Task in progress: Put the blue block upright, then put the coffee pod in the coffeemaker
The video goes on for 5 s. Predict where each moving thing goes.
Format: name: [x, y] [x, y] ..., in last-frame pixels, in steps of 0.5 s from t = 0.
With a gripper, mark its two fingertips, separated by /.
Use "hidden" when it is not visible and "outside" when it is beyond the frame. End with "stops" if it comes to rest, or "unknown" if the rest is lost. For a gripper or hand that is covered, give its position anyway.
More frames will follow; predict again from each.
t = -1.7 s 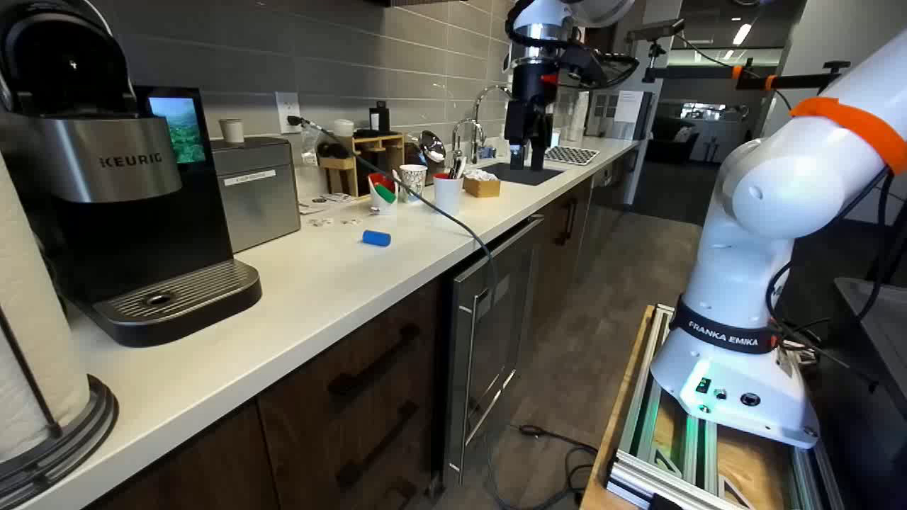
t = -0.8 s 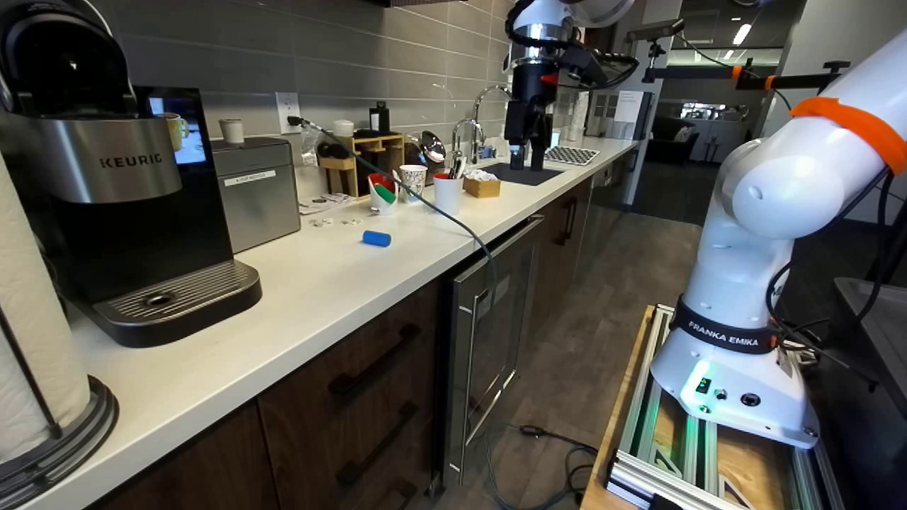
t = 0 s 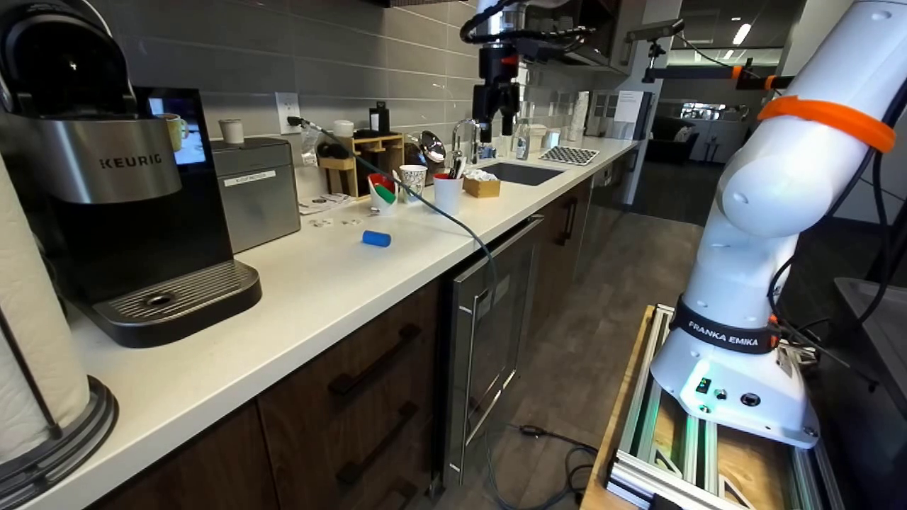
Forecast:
gripper: [507, 135]/[488, 142] [476, 132]/[460, 138] [442, 142]/[426, 151] [389, 167]/[375, 179] [373, 171]/[360, 183] [366, 199]/[348, 210] [371, 225]/[347, 235] [371, 225]/[347, 235] [371, 225]/[347, 235] [377, 227]/[354, 238] [376, 232]/[358, 241]

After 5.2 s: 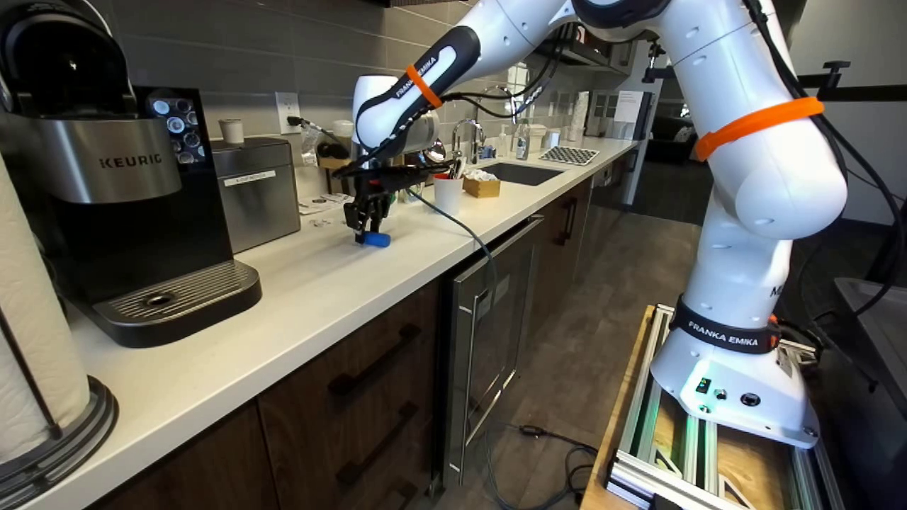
blue cylindrical block: [376, 238] [358, 224] [341, 211] [322, 206] [305, 208] [302, 212] [306, 229] [305, 243] stops
gripper: [375, 235]/[362, 241] [360, 221]/[352, 226] [341, 201]/[330, 205] [326, 199]/[316, 202] [300, 194]/[292, 199] [298, 200]/[290, 205] [303, 219]/[296, 225] [305, 227]/[296, 234] [319, 217]/[300, 233] [342, 180]/[323, 197] [339, 122]/[316, 136]

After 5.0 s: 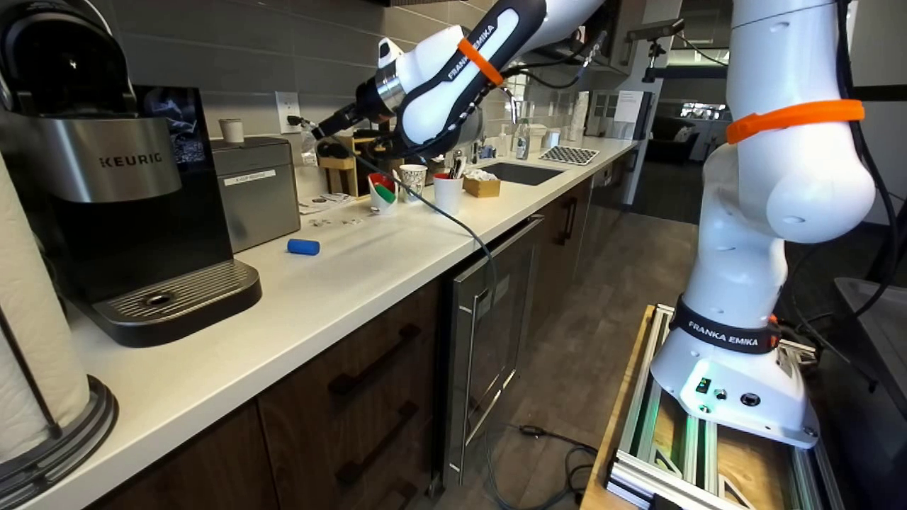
gripper: [339, 122]/[316, 136] [334, 113]/[311, 127] [333, 79]/[305, 86] [281, 60]/[249, 62] [294, 60]/[263, 64] [267, 71]/[238, 78] [260, 85]/[235, 86] [267, 86]/[240, 83] [270, 91]/[243, 89] [273, 102]/[246, 102] [267, 107]/[240, 111]

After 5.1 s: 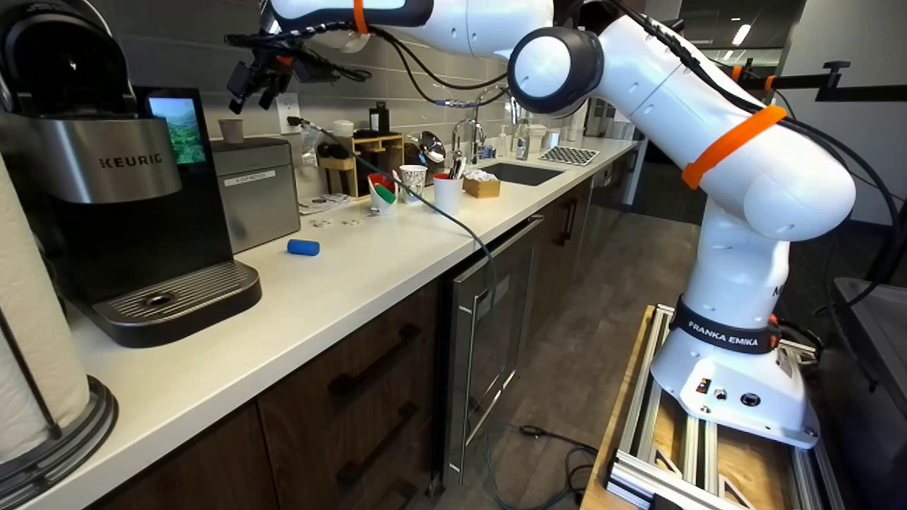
white coffee pod: [231, 130] [231, 130] [231, 130] [231, 130] [231, 130] [231, 130] [231, 130] [198, 93] [181, 89] [237, 107] [258, 96]
gripper: [264, 107]/[238, 112] [260, 103]/[233, 109] [256, 107]/[228, 114] [247, 105]/[218, 111] [239, 110]/[210, 115] [244, 119]/[216, 124] [237, 123]/[220, 126] [199, 101]/[182, 103] [191, 99]/[170, 101] [250, 105]/[226, 104] [268, 87]/[243, 87]

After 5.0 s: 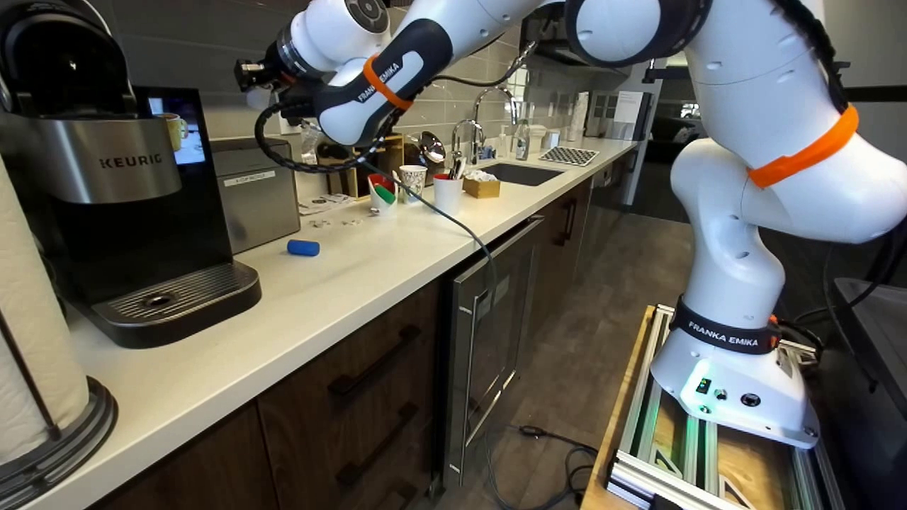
white coffee pod: [258, 96] [275, 102] [292, 115] [257, 78] [219, 47] [180, 18] [157, 2] [149, 0] [137, 19] [134, 57] [112, 59]
gripper: [268, 87]/[243, 87] [286, 94]/[259, 94] [304, 107]/[277, 108] [265, 65]/[239, 71] [196, 18]/[171, 26] outside outside outside outside [139, 42]/[104, 38] [110, 46]/[72, 43]

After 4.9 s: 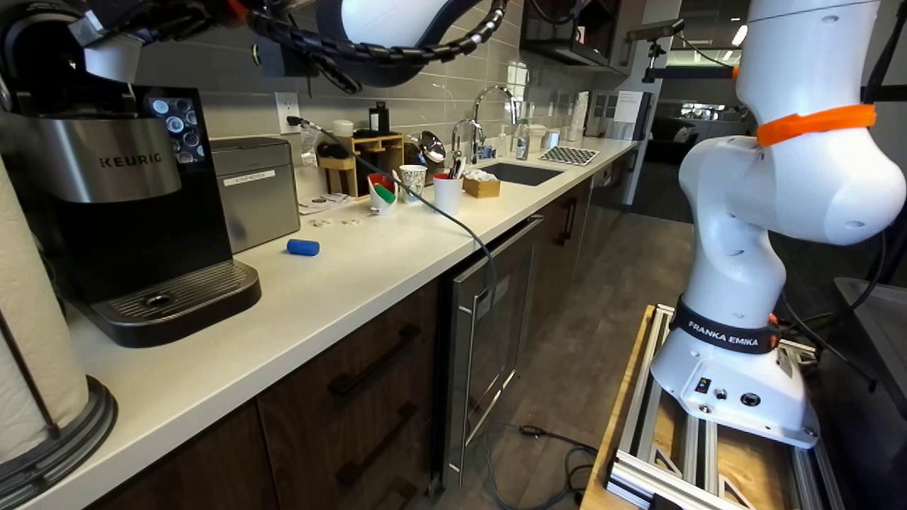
white coffee pod: [112, 57] [116, 75] [115, 79] [93, 68] [87, 62] [127, 73] [131, 79] [140, 85] [102, 82] [77, 94] [66, 94]
gripper: [117, 42]/[80, 39] [120, 67]/[87, 65] [119, 79]/[90, 76] [94, 68]/[63, 64] [65, 63]/[23, 54] [137, 80]/[102, 76] [128, 69]/[92, 66] [141, 75]/[109, 76] [105, 71]/[71, 74] [76, 81]/[40, 85] [80, 78]/[43, 81]

